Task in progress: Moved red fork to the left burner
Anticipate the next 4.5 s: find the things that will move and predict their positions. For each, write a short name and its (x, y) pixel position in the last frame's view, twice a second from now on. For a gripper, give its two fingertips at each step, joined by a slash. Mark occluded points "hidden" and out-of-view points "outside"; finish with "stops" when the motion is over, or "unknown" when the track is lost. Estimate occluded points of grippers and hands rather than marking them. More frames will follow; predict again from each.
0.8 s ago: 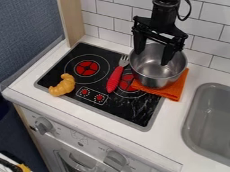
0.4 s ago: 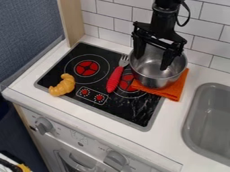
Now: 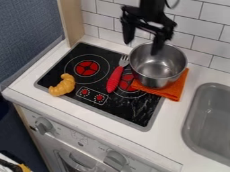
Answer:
red-handled fork: (117, 74) (117, 74) (117, 74) (117, 74) (116, 74) (111, 68) (103, 58) (92, 58) (81, 58) (72, 57)
black robot gripper: (127, 44)/(153, 55) (93, 52)/(117, 64) (91, 67)/(115, 79) (94, 76)/(117, 87) (100, 78)/(119, 87) (100, 71)/(115, 77) (97, 59)/(109, 64) (84, 60)/(96, 65) (70, 62)/(82, 66) (59, 62)/(71, 67)

